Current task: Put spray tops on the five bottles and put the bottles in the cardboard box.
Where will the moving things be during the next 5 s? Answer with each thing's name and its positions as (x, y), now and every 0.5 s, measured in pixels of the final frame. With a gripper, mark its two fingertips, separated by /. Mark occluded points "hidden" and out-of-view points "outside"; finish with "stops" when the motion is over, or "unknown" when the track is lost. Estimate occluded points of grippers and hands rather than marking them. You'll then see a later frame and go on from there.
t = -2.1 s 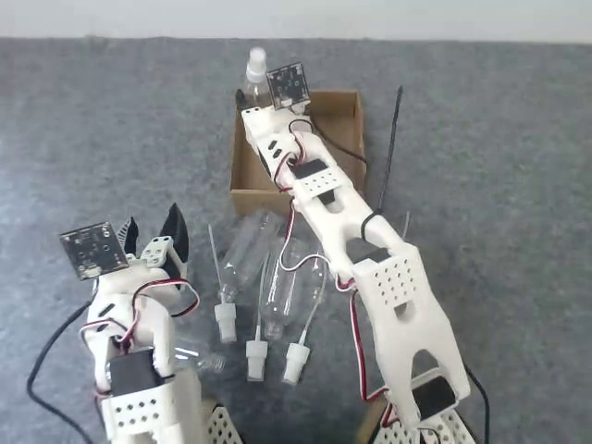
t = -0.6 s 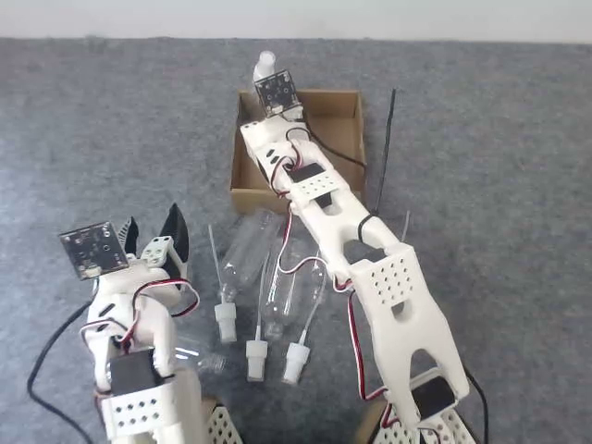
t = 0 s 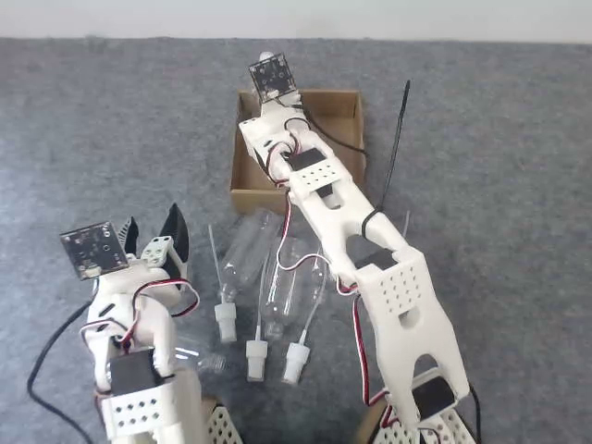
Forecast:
clear plastic bottle: (328, 251) (328, 251) (328, 251) (328, 251) (328, 251) (328, 251) (330, 251) (331, 251) (333, 248) (357, 244) (393, 253)
right gripper: (243, 116)/(284, 104) (250, 128)/(290, 116) (265, 151)/(304, 138) (281, 170)/(321, 157) (298, 191)/(339, 181) (292, 237)/(333, 228) (304, 240)/(344, 234) (314, 243)/(354, 239) (322, 241)/(362, 242) (348, 234)/(383, 246) (392, 238)/(413, 261)

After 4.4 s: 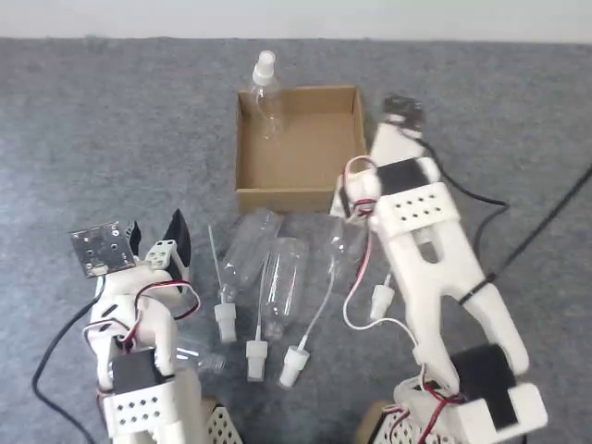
clear plastic bottle: (350, 242) (385, 251) (421, 260) (457, 268) (455, 273) stops
white spray top: (308, 334) (313, 335) (319, 336) (324, 338) stops
right gripper: (339, 233)/(376, 243) (384, 237)/(407, 258) (428, 241)/(438, 272) (472, 245)/(468, 287) (471, 246)/(469, 288) (469, 247)/(473, 287) (467, 248)/(481, 284) (466, 250)/(490, 281) (462, 256)/(498, 273) (456, 261)/(497, 262) (452, 278)/(479, 258)

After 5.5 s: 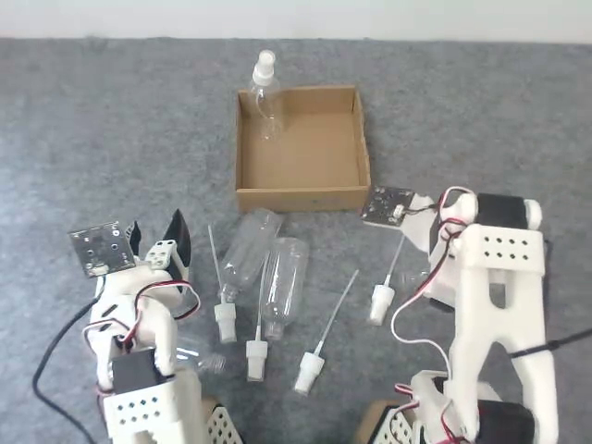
clear plastic bottle: (453, 277) (453, 277) (453, 277) (453, 278) (452, 281) (449, 287) (448, 289) (447, 293) stops
right gripper: (448, 298)/(458, 256) (446, 301)/(451, 259) (443, 302)/(448, 260) (440, 301)/(452, 261) (434, 299)/(460, 267) (426, 296)/(463, 276) (427, 301)/(459, 273) (428, 306)/(455, 273) (429, 309)/(451, 277) (431, 304)/(451, 277) (429, 302)/(450, 274)

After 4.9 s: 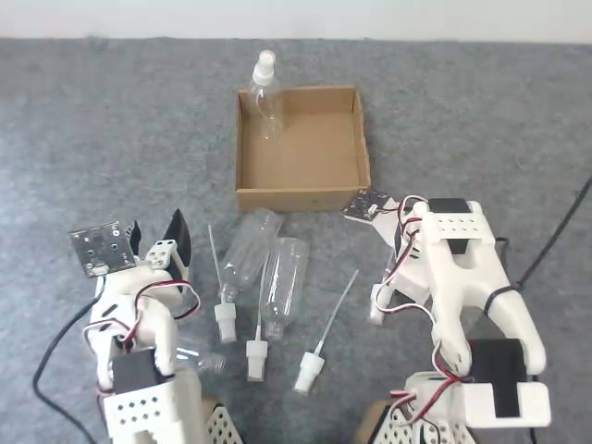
clear plastic bottle: (448, 296) (436, 283) (424, 270) (411, 259) (396, 252) (401, 241) (403, 237) stops
left gripper: (136, 220)/(178, 208) (136, 220)/(178, 208) (136, 220)/(178, 208) (136, 220)/(178, 208) (136, 220)/(178, 208) (137, 230)/(180, 220) (153, 245)/(196, 242) (173, 261)/(216, 267) (186, 274)/(228, 286) (189, 285)/(226, 297) (191, 296)/(224, 309)
right gripper: (431, 304)/(451, 277) (419, 290)/(442, 266) (407, 277)/(433, 255) (394, 263)/(422, 244) (373, 248)/(405, 233) (377, 232)/(414, 225) (380, 227)/(417, 221) (383, 224)/(419, 219) stops

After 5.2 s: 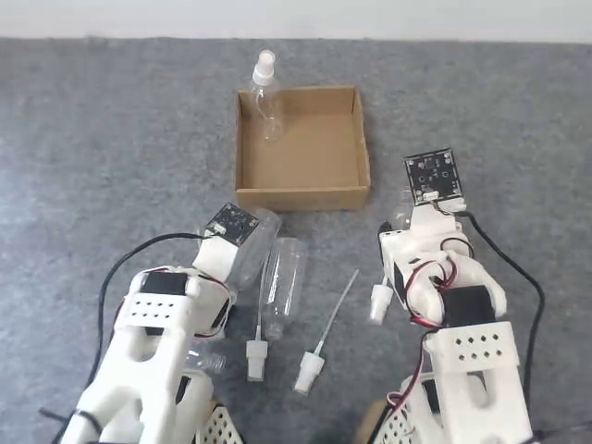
white spray top: (211, 290) (196, 286) (189, 284) (189, 284) (189, 284) (189, 284) (189, 284) (189, 284) (184, 274) (179, 259) (169, 246)
left gripper: (192, 301)/(223, 314) (165, 299)/(197, 302) (128, 288)/(166, 278) (126, 284)/(166, 272) (144, 287)/(186, 282) (162, 290)/(205, 292) (169, 291)/(207, 298) (172, 307)/(210, 317) (169, 297)/(195, 304) (162, 282)/(184, 290) (145, 265)/(163, 277)

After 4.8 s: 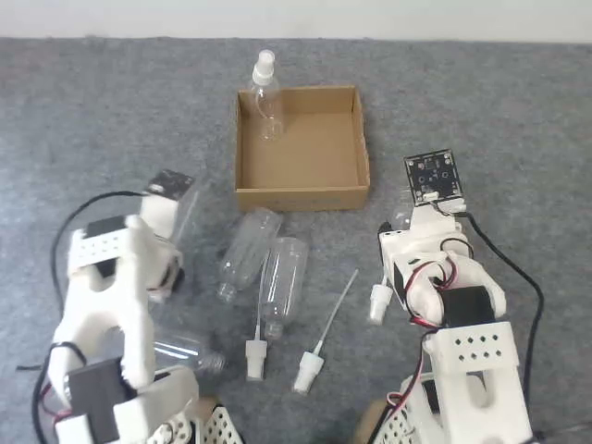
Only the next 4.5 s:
white spray top: (176, 250) (159, 241) (150, 235) (148, 230) (150, 228) (154, 230) (154, 230) (154, 230) (154, 230) (151, 227)
left gripper: (157, 274)/(179, 283) (126, 252)/(139, 269) (120, 242)/(128, 258) (119, 238)/(128, 255) (118, 234)/(132, 258) (111, 233)/(135, 264) (108, 238)/(143, 258) (113, 251)/(156, 249) (120, 265)/(158, 246) (120, 257)/(155, 238)

